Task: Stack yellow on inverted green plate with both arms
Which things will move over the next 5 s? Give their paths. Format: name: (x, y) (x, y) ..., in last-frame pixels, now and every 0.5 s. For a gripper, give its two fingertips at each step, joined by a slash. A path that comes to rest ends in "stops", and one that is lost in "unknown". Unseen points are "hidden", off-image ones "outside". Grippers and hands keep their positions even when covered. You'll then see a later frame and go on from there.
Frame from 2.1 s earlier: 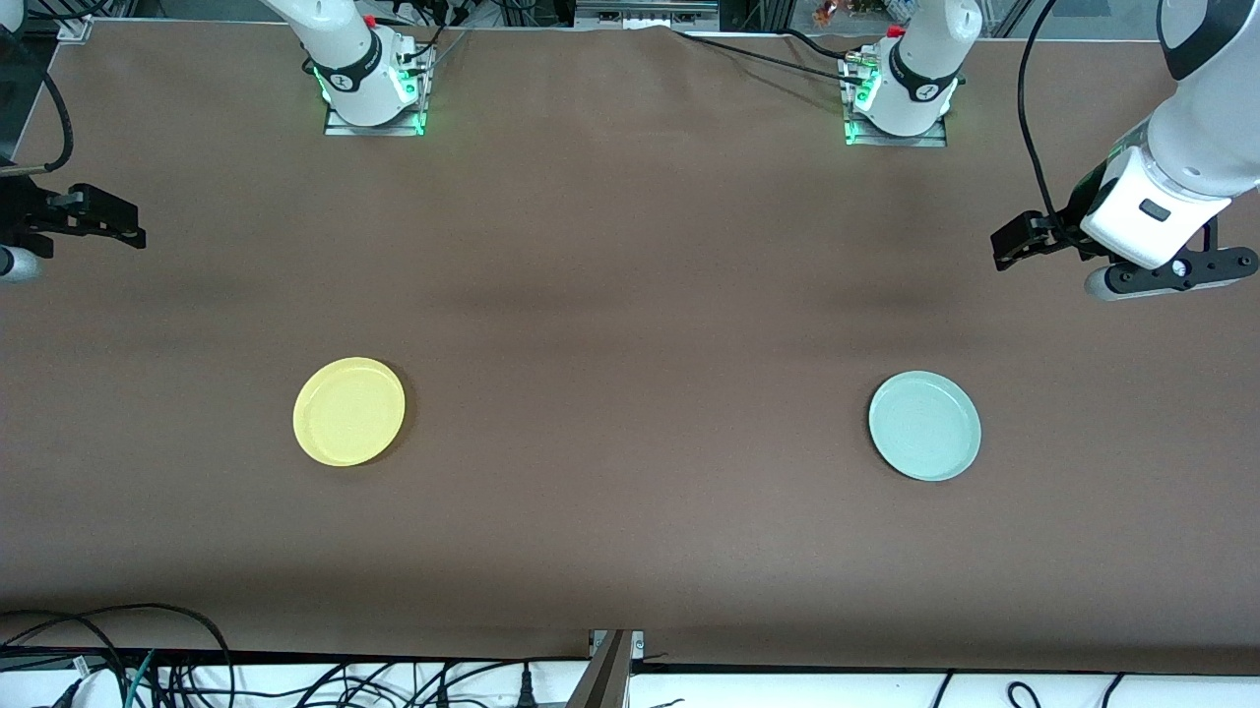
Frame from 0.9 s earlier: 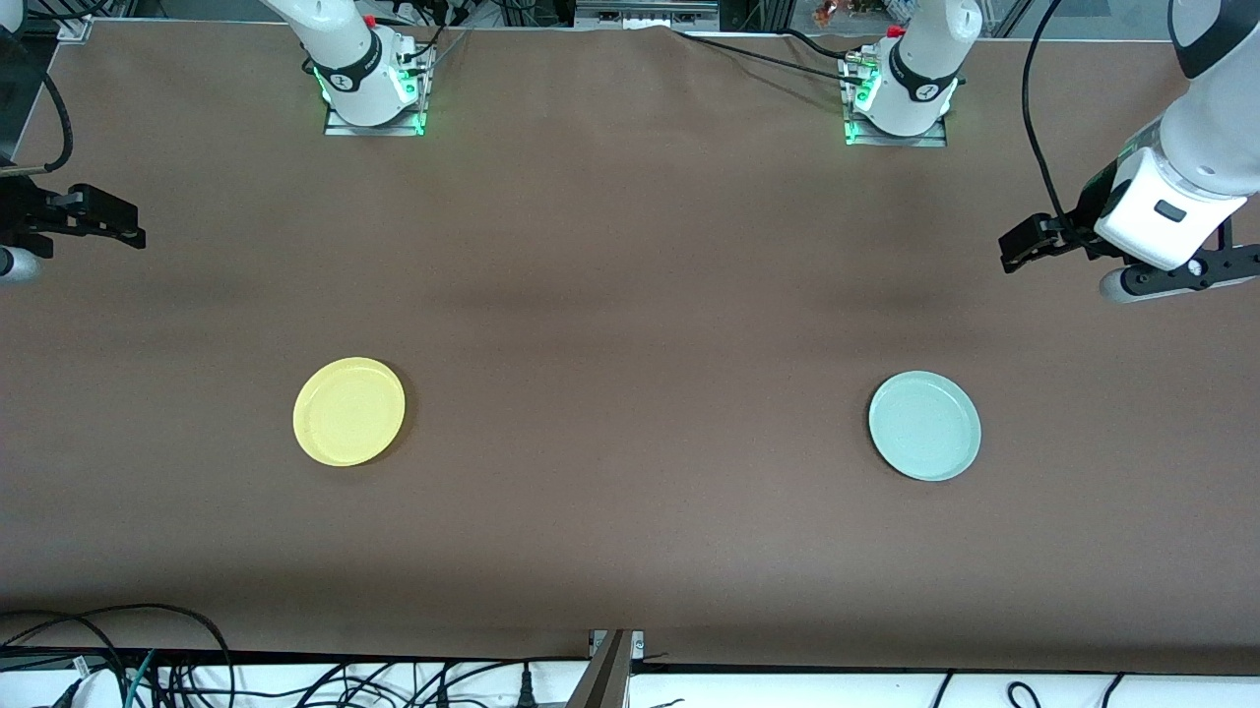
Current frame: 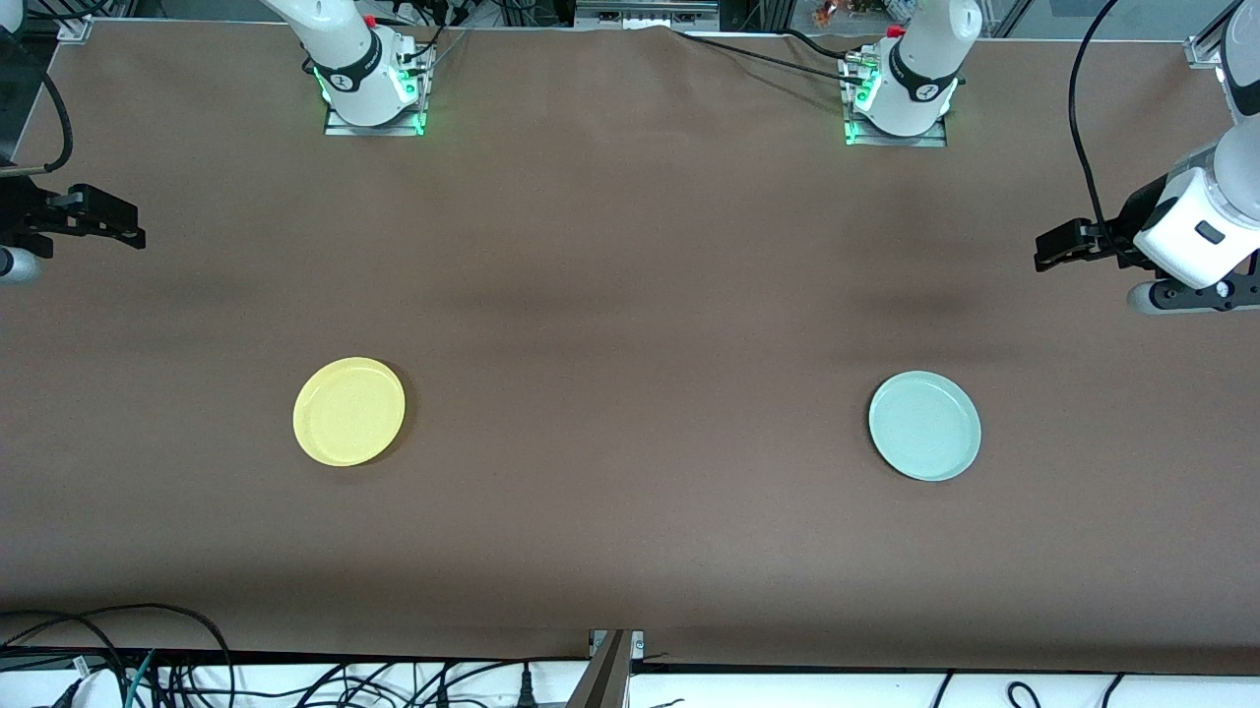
robot's left gripper: (1038, 263)/(1114, 260) (996, 300)/(1063, 297) (977, 370)/(1034, 366) (962, 400)/(1013, 396) (958, 414)/(994, 411) (961, 421)/(988, 419) (964, 424)/(983, 423) (972, 425)/(974, 424) (975, 429)/(976, 429) (986, 431)/(987, 431) (998, 428)/(1000, 429)
robot's right gripper: (53, 249)/(138, 241) (53, 249)/(138, 241) (52, 249)/(136, 241) (51, 249)/(136, 241) (51, 249)/(136, 241) (54, 252)/(139, 244) (65, 266)/(148, 258) (81, 282)/(159, 275) (125, 337)/(193, 332) (200, 385)/(258, 381) (234, 385)/(285, 385)

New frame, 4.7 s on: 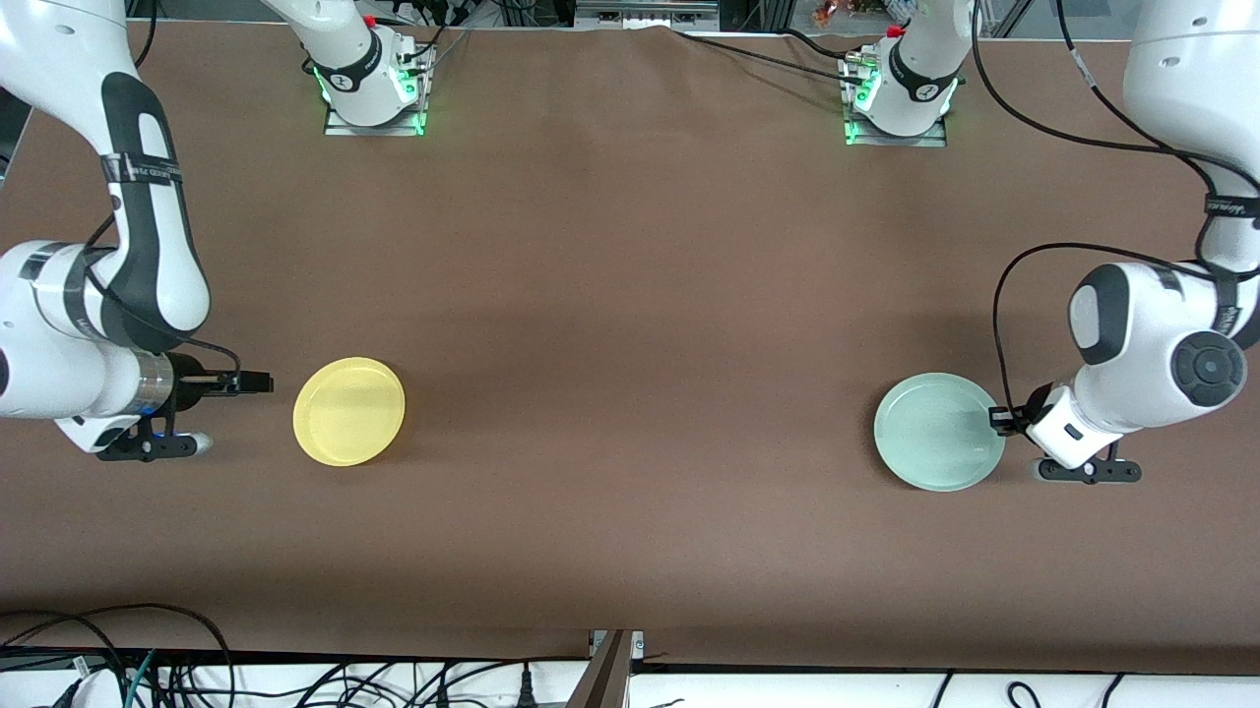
green plate: (939, 431) (916, 421) (840, 406) (763, 388) (727, 362) (722, 358) (709, 352) (681, 330) (664, 322) stops
yellow plate: (349, 411) (349, 411) (349, 411) (349, 411) (349, 411) (349, 411) (350, 406) (352, 410) (341, 408) (366, 393) (425, 374)
robot's left gripper: (999, 429)/(1000, 429) (983, 426)/(985, 426) (879, 416)/(881, 417) (781, 390)/(782, 391) (724, 356)/(725, 356) (720, 349)/(720, 349) (699, 336)/(699, 336) (660, 307)/(661, 301) (608, 284)/(637, 275) (613, 343)/(662, 337) (699, 401)/(761, 395)
robot's right gripper: (211, 388)/(267, 386) (240, 384)/(289, 386) (256, 398)/(303, 402) (266, 397)/(312, 401) (282, 395)/(312, 397) (289, 396)/(311, 397) (299, 397)/(305, 397) (303, 399)/(303, 399) (286, 404)/(287, 404) (268, 388)/(269, 388) (339, 370)/(340, 370)

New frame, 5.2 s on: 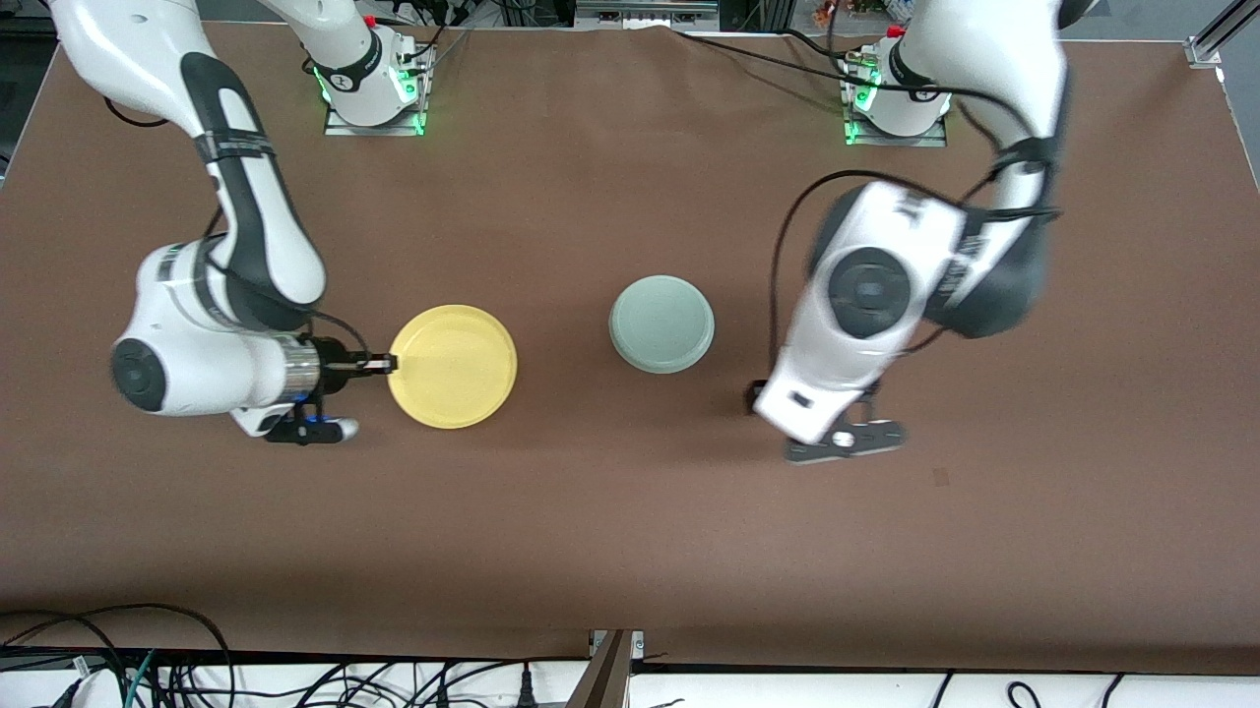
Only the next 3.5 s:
yellow plate: (453, 366) (568, 339) (639, 302) (656, 302) stops
robot's left gripper: (769, 409)/(836, 398) (905, 333)/(981, 322) (1056, 251)/(1138, 247) (1042, 242)/(1116, 237) (1061, 241)/(1135, 235) (1091, 247)/(1167, 239) (1074, 261)/(1151, 255) (1071, 260)/(1149, 255)
robot's right gripper: (393, 363)/(394, 363) (521, 325)/(522, 325) (588, 287)/(589, 287) (610, 292)/(610, 292) (602, 301)/(616, 303) (457, 331)/(512, 334) (233, 332)/(297, 324) (149, 305)/(224, 293)

